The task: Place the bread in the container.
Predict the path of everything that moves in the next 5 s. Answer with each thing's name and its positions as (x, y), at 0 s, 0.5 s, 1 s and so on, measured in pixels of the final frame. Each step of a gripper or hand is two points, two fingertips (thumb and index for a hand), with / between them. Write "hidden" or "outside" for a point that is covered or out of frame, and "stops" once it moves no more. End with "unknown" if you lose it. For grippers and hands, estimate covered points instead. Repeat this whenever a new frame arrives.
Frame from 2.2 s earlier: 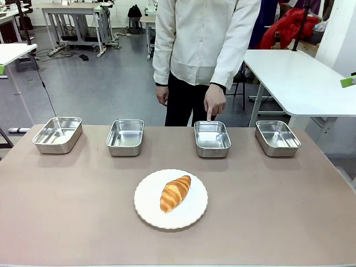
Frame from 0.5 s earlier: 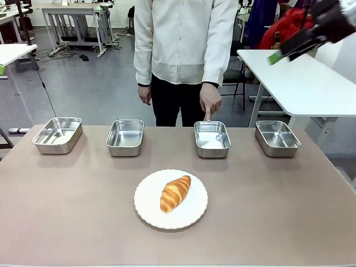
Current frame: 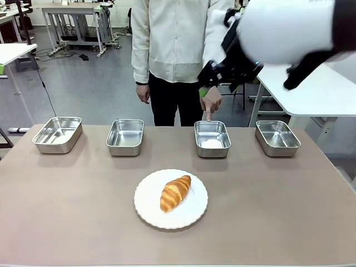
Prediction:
robot's right gripper: (231, 90)/(204, 92) (208, 147)/(178, 148) (205, 152)/(175, 153) (202, 157)/(172, 156) (197, 181)/(167, 171) (190, 191)/(163, 178) (188, 197)/(162, 185) (185, 203)/(160, 192) (182, 204)/(163, 195) (180, 202)/(166, 196) (181, 200)/(167, 194)

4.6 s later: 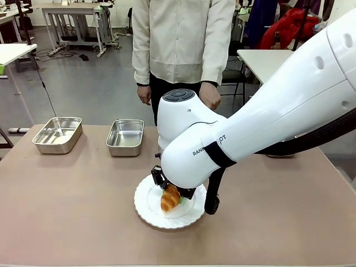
golden croissant: (174, 193) (177, 186) (194, 142) (203, 135) (211, 128) (213, 131) (210, 139) stops
hand on the right: (203, 110)/(209, 121) (203, 110)/(209, 121) (203, 110)/(209, 121) (203, 109)/(209, 121) (203, 109)/(209, 121) (202, 109)/(209, 121) (202, 109)/(209, 121) (202, 109)/(209, 121) (202, 108)/(209, 120) (202, 108)/(209, 119) (203, 106)/(206, 111)
robot's right gripper: (180, 202)/(166, 196) (184, 195)/(169, 189) (200, 148)/(183, 145) (216, 126)/(201, 125) (216, 130)/(203, 129) (220, 132)/(201, 131) (221, 131)/(199, 130) (221, 131)/(200, 129) (221, 131)/(199, 130) (219, 125)/(196, 124) (237, 121)/(212, 123)

